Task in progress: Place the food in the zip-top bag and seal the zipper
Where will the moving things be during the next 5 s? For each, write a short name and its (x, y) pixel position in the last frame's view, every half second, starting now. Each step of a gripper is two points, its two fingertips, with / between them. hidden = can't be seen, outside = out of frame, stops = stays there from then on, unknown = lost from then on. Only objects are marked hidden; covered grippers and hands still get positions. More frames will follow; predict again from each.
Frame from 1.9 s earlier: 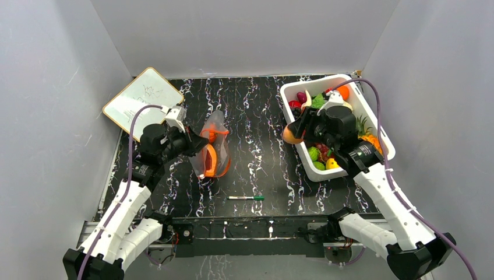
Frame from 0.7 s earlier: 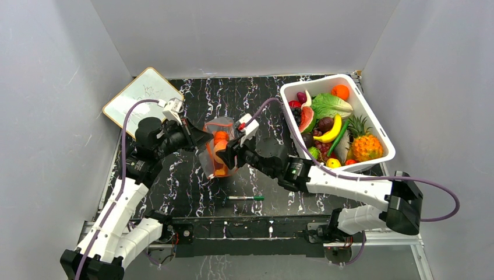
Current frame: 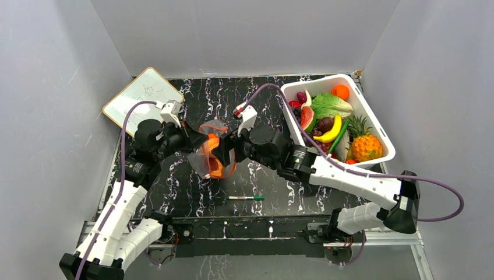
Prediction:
clear zip-top bag with orange zipper: (212, 150) (206, 140) (203, 152) stops
orange peach: (215, 145) (207, 138) (207, 146) (207, 149) (208, 149) (208, 149) (208, 149) (208, 149) (208, 148) stops
watermelon slice: (307, 120) (307, 120) hidden (307, 120) (307, 120) (307, 120) (307, 119) (306, 117) (305, 115) (303, 114) (286, 121)
orange papaya slice: (215, 163) (209, 153) (200, 168) (200, 172) (200, 172) (200, 172) (200, 172) (200, 172) (201, 171) (204, 170) (207, 168)
small orange fruit: (212, 140) (205, 130) (208, 134) stops
robot's left gripper: (208, 136)/(208, 136) (197, 125)/(197, 125) (198, 149)/(198, 149) (200, 151)/(200, 151) (202, 152)/(202, 152) (201, 152)/(201, 152) (201, 152)/(201, 152) (201, 152)/(201, 152) (201, 152)/(201, 152) (201, 152)/(201, 152) (204, 149)/(204, 149)
robot's right gripper: (212, 151)/(227, 141) (229, 153)/(245, 145) (267, 123)/(284, 120) (291, 107)/(303, 109) (302, 103)/(312, 107) (305, 108)/(316, 114) (303, 115)/(315, 122) (303, 115)/(313, 122) (307, 114)/(313, 118) (312, 110)/(317, 113) (310, 108)/(316, 111)

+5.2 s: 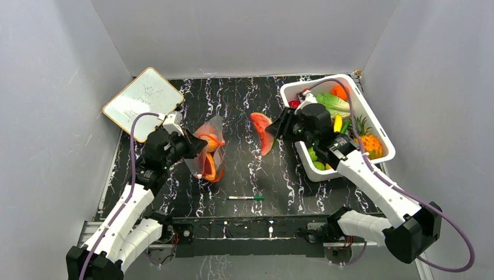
clear zip-top bag with orange zipper: (206, 151) (206, 149) (207, 149) (208, 150) (208, 152) (206, 153) (205, 153) (205, 158) (205, 159) stops
watermelon slice: (263, 133) (232, 167) (225, 167) (219, 165) (214, 160) (207, 152) (201, 151) (201, 153) (203, 154) stops
orange papaya slice: (208, 166) (210, 165) (212, 164) (213, 164) (218, 165) (222, 163) (223, 163) (215, 172) (214, 175) (212, 177) (210, 180)
small orange fruit: (209, 131) (208, 131) (209, 132) (210, 135) (208, 137) (202, 137) (203, 138) (205, 141) stops
robot's left gripper: (206, 142)/(206, 142) (207, 140)/(207, 140) (206, 142)/(206, 142) (207, 144)/(207, 144) (208, 146)/(208, 146) (209, 147)/(209, 147) (208, 146)/(208, 146) (205, 145)/(205, 145) (204, 150)/(204, 150) (205, 154)/(205, 154) (205, 154)/(205, 154)
robot's right gripper: (267, 129)/(273, 130) (233, 162)/(239, 162) (224, 166)/(231, 165) (225, 160)/(232, 160) (217, 152)/(224, 152) (210, 146)/(216, 146) (205, 149)/(218, 147) (221, 151)/(231, 148) (255, 131)/(263, 130) (298, 109)/(306, 111) (313, 122)/(320, 126)

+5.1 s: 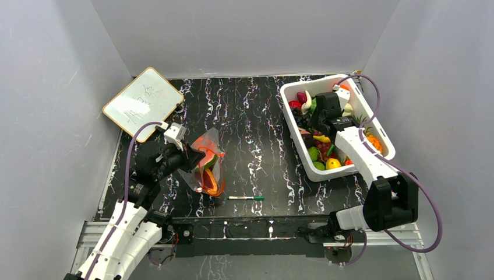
clear zip-top bag with orange zipper: (204, 163) (204, 163) (204, 163) (204, 163) (204, 163) (204, 163) (204, 160) (205, 159) (207, 157) (212, 157) (215, 157)
watermelon slice: (205, 157) (205, 157) (205, 157) (205, 157) (205, 157) (205, 156) (205, 154) (205, 153) (208, 152) (209, 152) (212, 150)
dark round plum: (307, 140) (307, 140) (307, 140) (307, 140) (308, 139) (307, 133) (296, 127) (269, 135) (234, 156) (221, 162) (217, 159)
orange papaya slice: (210, 180) (210, 180) (210, 180) (210, 180) (210, 180) (210, 179) (212, 176) (214, 175) (217, 174) (223, 172) (227, 170)
robot's left gripper: (205, 154)/(205, 154) (205, 154)/(205, 154) (205, 154)/(205, 154) (205, 154)/(205, 154) (205, 154)/(205, 154) (205, 154)/(205, 154) (206, 149)/(206, 149) (208, 142)/(208, 142) stops
robot's right gripper: (314, 121)/(321, 125) (305, 127)/(316, 136) (304, 129)/(314, 141) (302, 133)/(312, 145) (304, 133)/(312, 143) (308, 121)/(318, 131) (297, 117)/(308, 122) (251, 134)/(262, 130) (220, 164)/(228, 154) (216, 163)/(226, 152) (209, 156)/(219, 146)

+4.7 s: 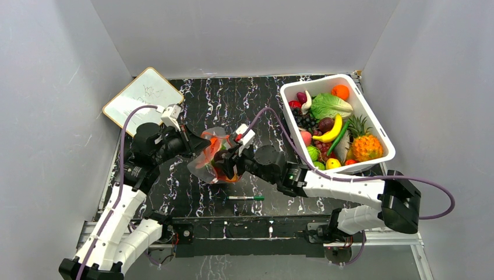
clear zip-top bag with orange zipper: (214, 157) (215, 158) (212, 158) (210, 160) (208, 149) (208, 158) stops
orange peach: hidden hidden hidden (216, 158) (216, 148) (217, 155) stops
watermelon slice: (210, 152) (214, 149) (210, 149) (206, 151) (204, 143) (206, 148) stops
dark round plum: (220, 161) (215, 159) (212, 159) (210, 160) (205, 151) (201, 161) (202, 165) stops
orange papaya slice: (226, 171) (228, 169) (224, 171) (220, 173) (211, 168) (201, 178) stops
small orange fruit: hidden hidden hidden hidden (217, 133) (222, 141) stops
robot's left gripper: (211, 142)/(211, 142) (211, 143)/(211, 143) (210, 143)/(210, 143) (206, 140)/(206, 140) (198, 131)/(198, 131) (198, 146)/(198, 146) (201, 150)/(201, 150) stops
robot's right gripper: (216, 162)/(226, 152) (208, 155)/(218, 146) (206, 157)/(220, 145) (211, 152)/(226, 140) (248, 125)/(261, 120) (280, 107)/(290, 107) (304, 108)/(311, 109) (318, 111)/(328, 114) (319, 119)/(332, 122) stops

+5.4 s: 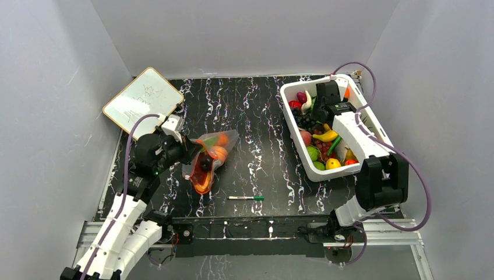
clear zip-top bag with orange zipper: (208, 158) (210, 149) (210, 145) (211, 148) (210, 151) (209, 153) (213, 151) (211, 151) (204, 144) (201, 146) (202, 151)
orange peach: (218, 155) (218, 147) (219, 144) (218, 145) hidden hidden hidden (216, 146) (210, 141) stops
watermelon slice: (207, 147) (205, 142) (205, 140) (206, 142) (205, 146) (200, 154) (207, 149) (205, 148) (198, 139) stops
dark round plum: (205, 163) (208, 154) (211, 150) (211, 152) hidden hidden hidden (214, 154) (207, 146) (201, 148) (202, 153)
dark red fig-like fruit: (321, 116) (282, 112) (234, 130) (212, 154) (214, 152) (216, 150) (213, 152) (207, 157) (200, 152) (197, 159) (198, 166)
orange papaya slice: (203, 179) (208, 169) (216, 164) (213, 168) (221, 169) (226, 162) (227, 164) (225, 164) (218, 157) (205, 164) (202, 170)
small orange fruit: (222, 140) (220, 135) (219, 133) (220, 135) hidden hidden hidden hidden hidden (211, 129) (211, 130)
robot's left gripper: (202, 145)/(202, 145) (203, 136)/(203, 136) (202, 127)/(202, 127) (203, 128)/(203, 128) (204, 131)/(204, 131) (206, 134)/(206, 134) (208, 135)/(208, 135) (206, 135)/(206, 135) (202, 129)/(202, 129) (196, 124)/(196, 124) (198, 143)/(198, 143)
robot's right gripper: (320, 114)/(331, 117) (304, 107)/(316, 109) (249, 124)/(260, 121) (214, 151)/(222, 143) (206, 161)/(215, 153) (211, 150)/(222, 145) (206, 152)/(218, 146) (208, 155)/(222, 146) (223, 143)/(236, 135) (259, 114)/(272, 112) (298, 108)/(310, 112)

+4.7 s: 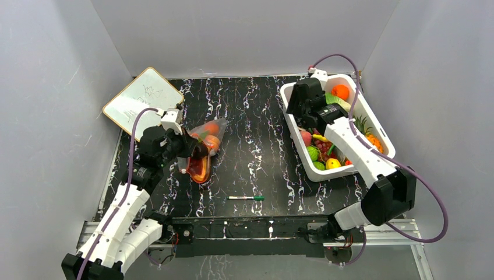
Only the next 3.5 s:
dark round plum: (200, 151) (203, 154) (207, 158) (208, 160) (209, 160) (209, 159) (210, 153) (211, 149)
dark red fig-like fruit: (196, 163) (199, 168) (201, 172) (201, 173) (202, 173) (203, 171) (206, 167) (209, 162)
yellow banana: (330, 131) (330, 131) (330, 131) (330, 131) (330, 130) (330, 127) (322, 113) (301, 101)
orange papaya slice: (200, 169) (202, 171) (205, 174) (206, 175) (206, 175) (207, 174) (211, 169) (215, 163)
robot's left gripper: (197, 140)/(197, 140) (200, 150)/(200, 150) (203, 155)/(203, 155) (204, 155)/(204, 155) (204, 154)/(204, 154) (205, 149)/(205, 149) (206, 140)/(206, 140) (208, 132)/(208, 132)
robot's right gripper: (291, 106)/(303, 109) (318, 119)/(326, 125) (324, 129)/(330, 137) (324, 134)/(330, 142) (326, 136)/(330, 141) (329, 129)/(333, 133) (320, 115)/(325, 118) (288, 118)/(294, 119)

